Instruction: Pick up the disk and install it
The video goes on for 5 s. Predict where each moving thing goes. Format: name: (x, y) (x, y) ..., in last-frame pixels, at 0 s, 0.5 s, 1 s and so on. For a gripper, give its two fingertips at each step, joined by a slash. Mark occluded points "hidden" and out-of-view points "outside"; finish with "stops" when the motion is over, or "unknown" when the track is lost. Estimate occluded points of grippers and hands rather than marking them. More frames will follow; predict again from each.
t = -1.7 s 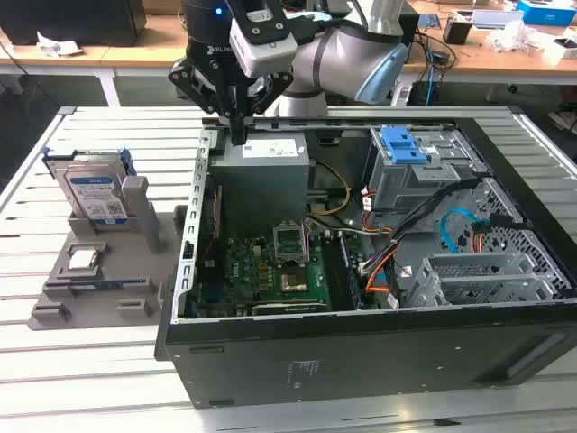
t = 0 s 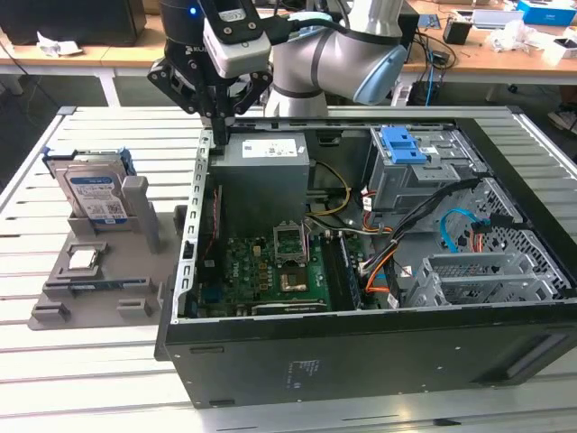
gripper: (227, 141)/(226, 141) (222, 141)/(222, 141) (218, 141)/(217, 141) (215, 141)/(214, 141) (214, 141)/(213, 141) (213, 142)/(213, 142) (212, 142)/(211, 142) (207, 142)/(207, 142) (204, 142)/(204, 142) stops

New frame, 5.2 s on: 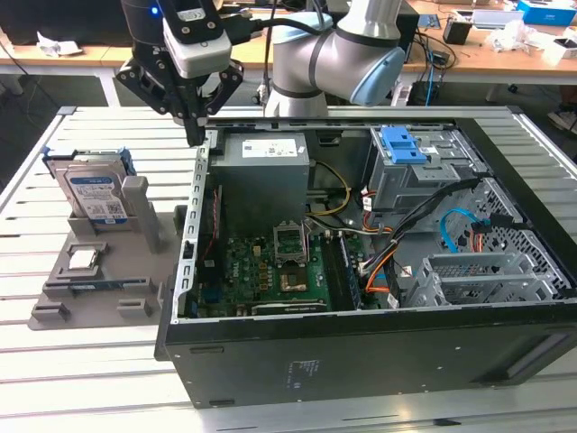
gripper: (201, 142)/(201, 142) (200, 142)/(199, 142) (197, 142)/(196, 142) (195, 142)/(195, 142) (193, 142)/(193, 142) (191, 142)/(191, 142) (190, 142)/(189, 142) (188, 142)/(187, 142) (185, 142)/(185, 142) (182, 142)/(182, 142) (179, 142)/(179, 142)

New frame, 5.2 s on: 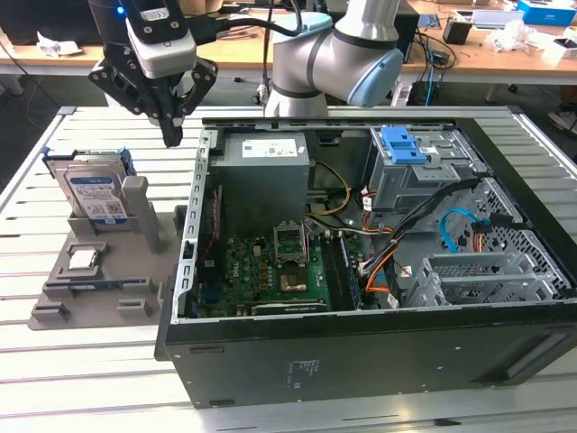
gripper: (178, 142)/(177, 142) (173, 143)/(173, 143) (169, 143)/(169, 143) (166, 143)/(166, 143) (163, 143)/(163, 143) (159, 143)/(158, 143) (152, 143)/(151, 143) (145, 143)/(145, 143) (138, 144)/(138, 144) (129, 144)/(129, 144) (122, 144)/(121, 144)

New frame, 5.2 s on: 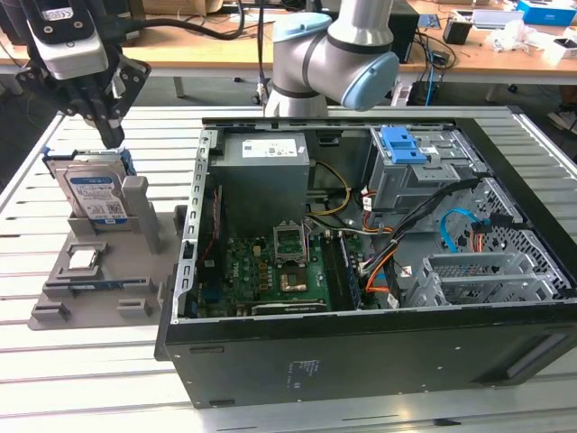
gripper: (120, 144)/(119, 144) (114, 144)/(114, 144) (104, 145)/(103, 145) (97, 145)/(97, 145) (89, 145)/(89, 145) (84, 145)/(83, 145) (77, 145)/(77, 145) (70, 146)/(70, 146) (63, 146)/(63, 146) (55, 146)/(54, 146) (49, 146)/(49, 146)

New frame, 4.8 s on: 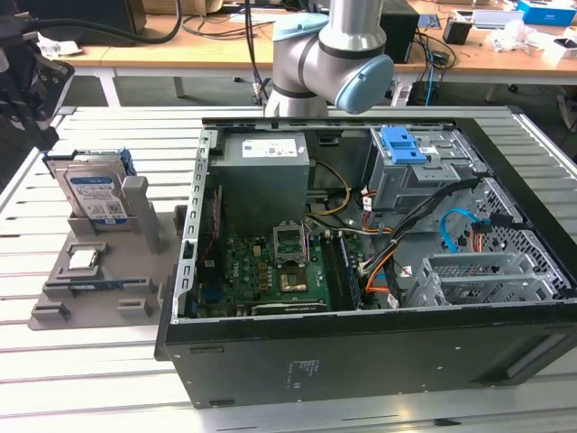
gripper: (52, 146)/(51, 146) (46, 147)/(45, 147) (40, 147)/(39, 147) (33, 147)/(32, 147) (27, 146)/(26, 146) stops

